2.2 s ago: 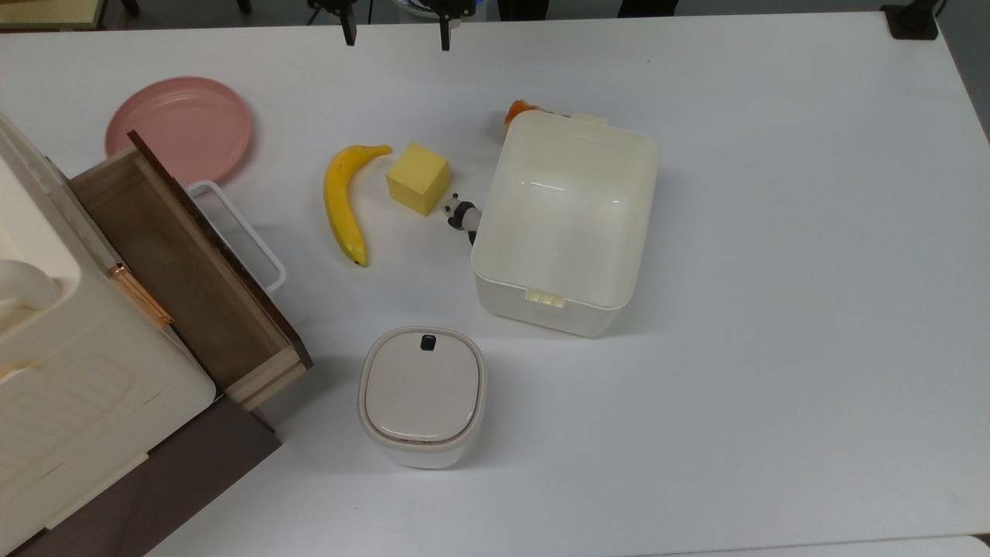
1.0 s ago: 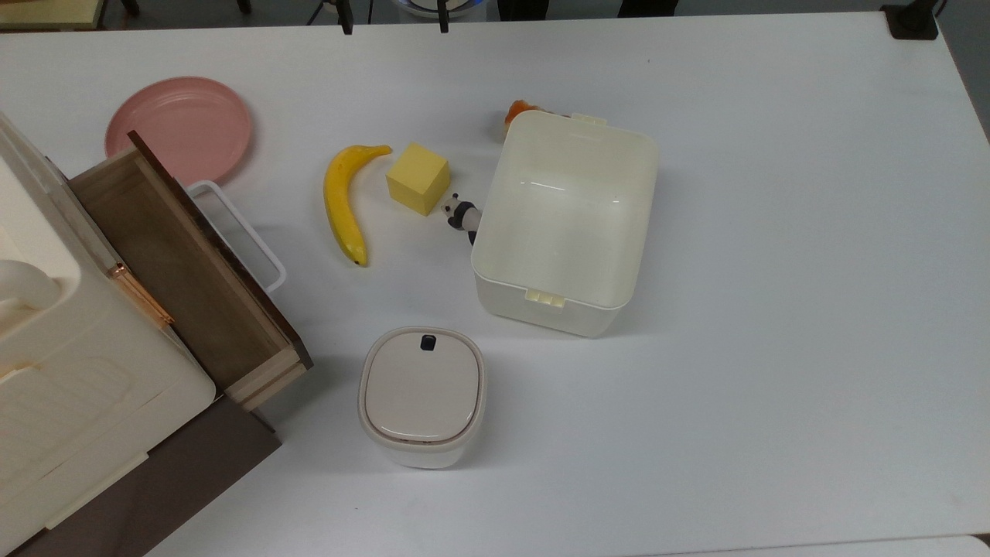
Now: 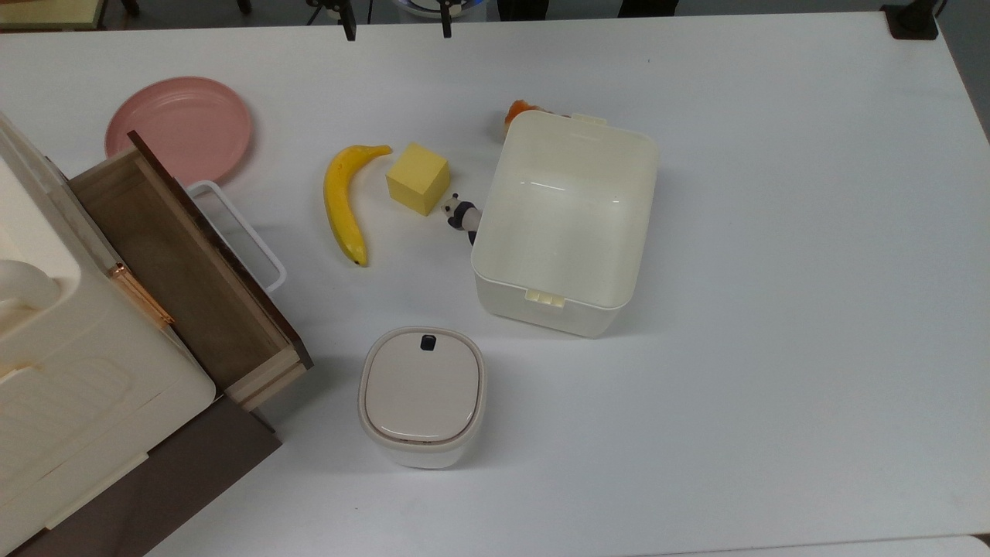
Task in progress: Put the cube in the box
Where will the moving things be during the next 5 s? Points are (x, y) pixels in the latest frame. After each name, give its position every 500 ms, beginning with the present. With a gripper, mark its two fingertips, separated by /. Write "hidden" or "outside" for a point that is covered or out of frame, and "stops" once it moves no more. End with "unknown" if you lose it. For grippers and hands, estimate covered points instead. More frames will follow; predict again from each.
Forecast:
gripper: (356, 34)/(442, 31) (355, 35)/(441, 26) (362, 49)/(445, 39) (347, 67)/(422, 77) (374, 114)/(436, 135) (383, 127)/(433, 158) (413, 166)/(463, 195) (414, 167)/(465, 196) (412, 162)/(462, 191) (399, 160)/(449, 189) (398, 158)/(448, 187)

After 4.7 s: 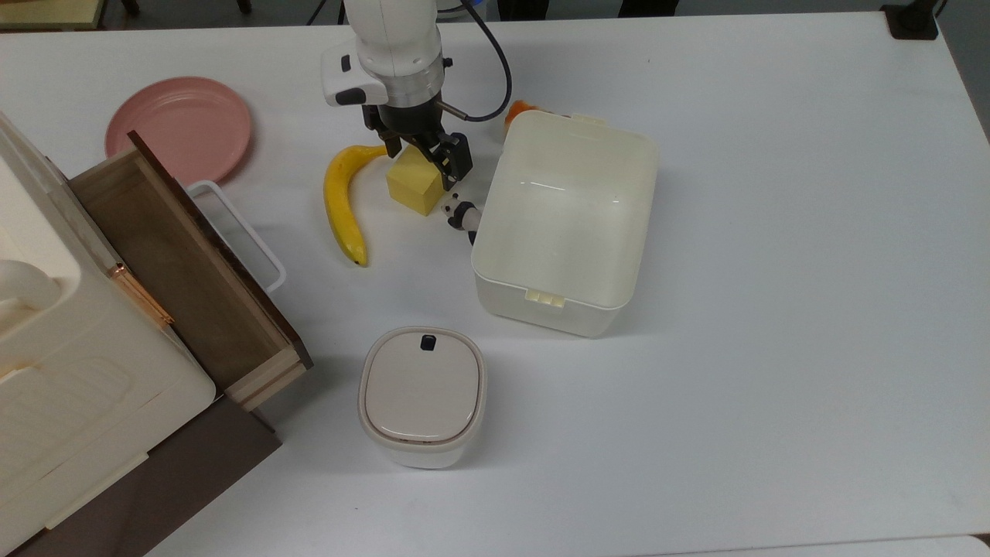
yellow cube: (419, 179) (419, 179) (419, 180) (417, 177) (426, 157) (484, 146) (537, 167) (539, 188) stops
gripper: (399, 160)/(449, 189) (398, 158)/(448, 187) (404, 171)/(439, 191) (407, 174)/(438, 191) (397, 138)/(433, 153) (468, 132)/(512, 142) (514, 134)/(584, 144) (508, 124)/(583, 136) (406, 48)/(488, 64) (346, 31)/(430, 45) (353, 45)/(436, 58)

